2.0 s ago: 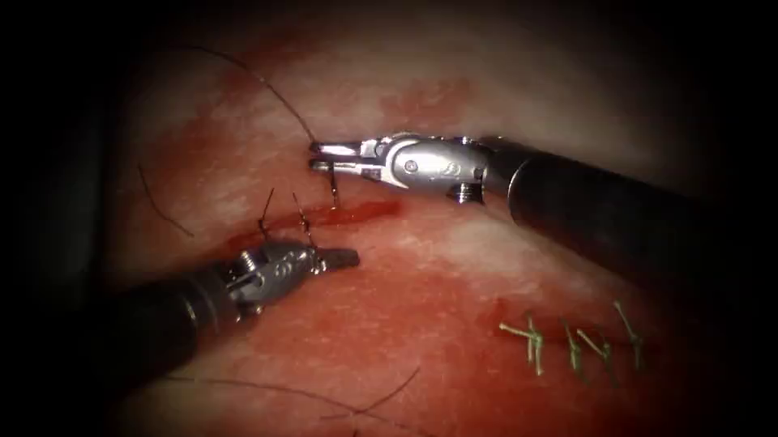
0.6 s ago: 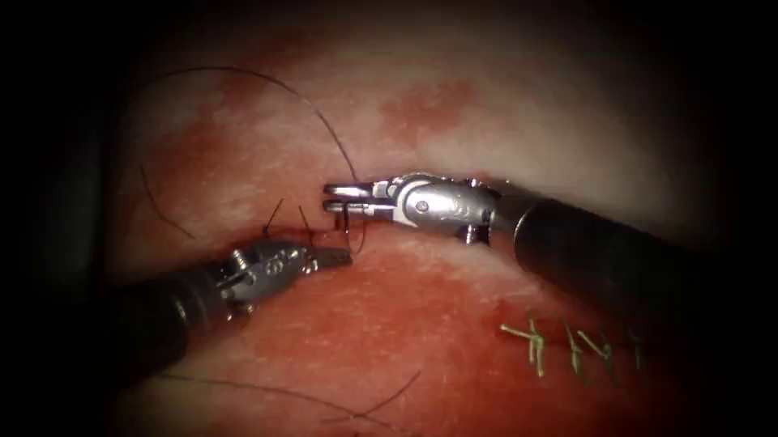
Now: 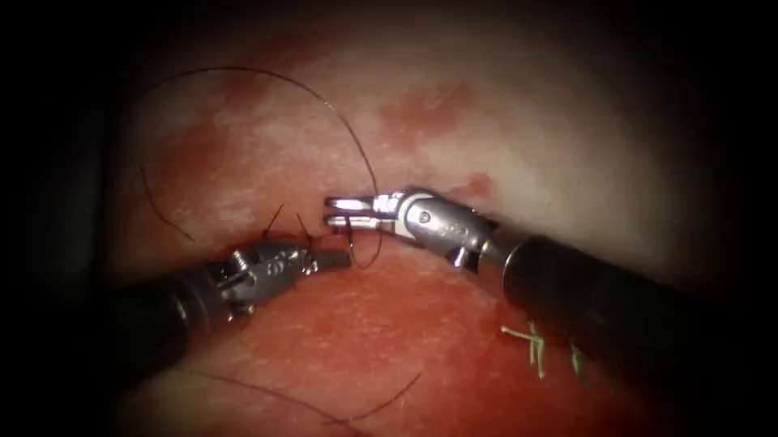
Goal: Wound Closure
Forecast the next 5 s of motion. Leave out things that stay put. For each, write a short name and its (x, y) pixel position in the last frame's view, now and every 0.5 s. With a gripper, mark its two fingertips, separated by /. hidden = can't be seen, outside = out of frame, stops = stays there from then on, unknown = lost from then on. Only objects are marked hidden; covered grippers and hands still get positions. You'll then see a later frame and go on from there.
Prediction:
curved suture needle: (349, 237) (348, 245) (348, 250) (344, 244) (338, 243) (333, 243) (335, 244) (343, 242) (351, 245) (355, 253) (353, 267)
black suture thread: (255, 107) (255, 124) (255, 133) (255, 102) (250, 81) (246, 76) (248, 83) (248, 103) (254, 101) (256, 124) (253, 168)
left gripper: (349, 256)/(349, 263) (348, 255)/(348, 263) (348, 256)/(348, 264) (347, 258)/(347, 267) (344, 260)/(344, 268) (344, 261)/(345, 269) (351, 262)/(352, 270) (361, 272)/(361, 281) (356, 281)/(355, 289) (349, 289)/(348, 297) (339, 296)/(338, 305)
right gripper: (326, 203)/(325, 221) (323, 214)/(322, 232) (322, 221)/(322, 240) (320, 216)/(320, 235) (316, 220)/(314, 238) (311, 225)/(310, 242) (308, 225)/(310, 243) (320, 218)/(320, 237) (328, 217)/(329, 234) (333, 224)/(333, 240) (331, 240)/(331, 255)

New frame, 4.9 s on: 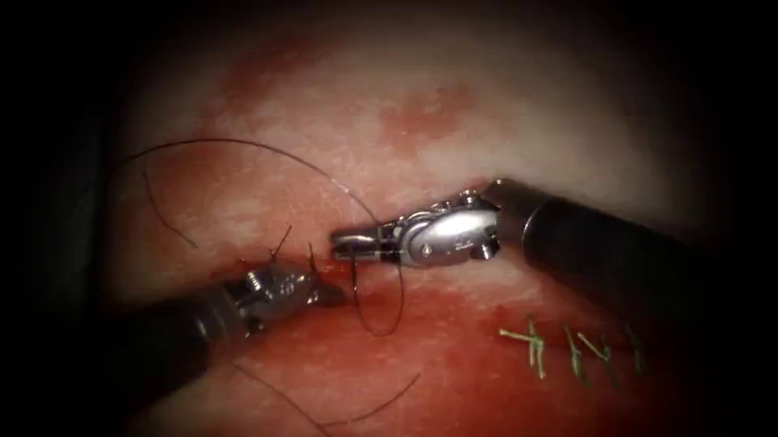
curved suture needle: (354, 266) (352, 270) (349, 274) (345, 278) (342, 280) (347, 271) (351, 262) (353, 256) (350, 246) (344, 243) (340, 240)
black suture thread: (253, 168) (255, 169) (254, 171) (251, 172) (255, 173) (282, 179) (309, 185) (335, 194) (349, 189) (345, 188) (338, 180)
left gripper: (343, 294)/(342, 302) (330, 303)/(329, 312) (325, 307)/(324, 315) (325, 306)/(324, 315) (326, 303)/(326, 312) (331, 291)/(331, 300) (336, 278)/(336, 288) (340, 268)/(340, 278) stops
right gripper: (332, 238)/(332, 254) (329, 245)/(330, 260) (326, 250)/(328, 265) (323, 253)/(325, 270) (321, 255)/(323, 273) (328, 247)/(329, 263) (334, 240)/(335, 254) (334, 227)/(336, 263) (336, 210)/(335, 270) (339, 215)/(335, 270) (335, 219)/(331, 263)

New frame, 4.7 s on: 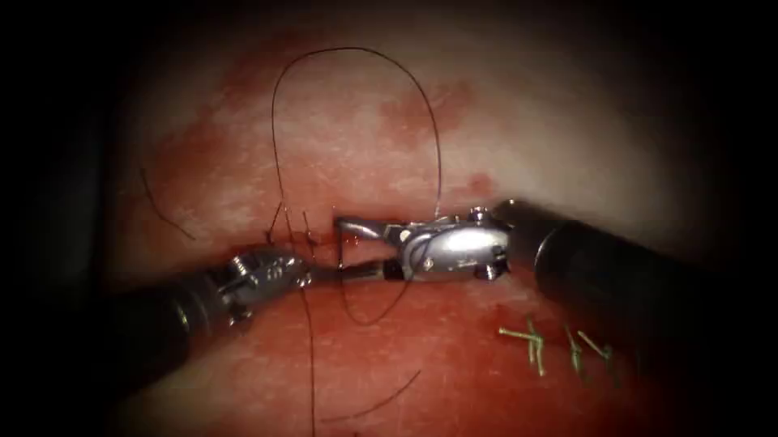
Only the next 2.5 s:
curved suture needle: (340, 245) (339, 236) (338, 227) (336, 223) (340, 220) (342, 215)
black suture thread: (340, 192) (337, 173) (333, 153) (328, 144) (320, 150) (307, 152)
left gripper: (340, 273)/(340, 282) (340, 275)/(341, 283) (340, 276)/(341, 285) (341, 277)/(342, 285) (342, 278)/(343, 286) (325, 263)/(330, 288)
right gripper: (338, 222)/(333, 274) (333, 217)/(330, 256) (328, 212)/(327, 237) (324, 213)/(324, 231) (329, 214)/(328, 263) (374, 219)/(366, 280)

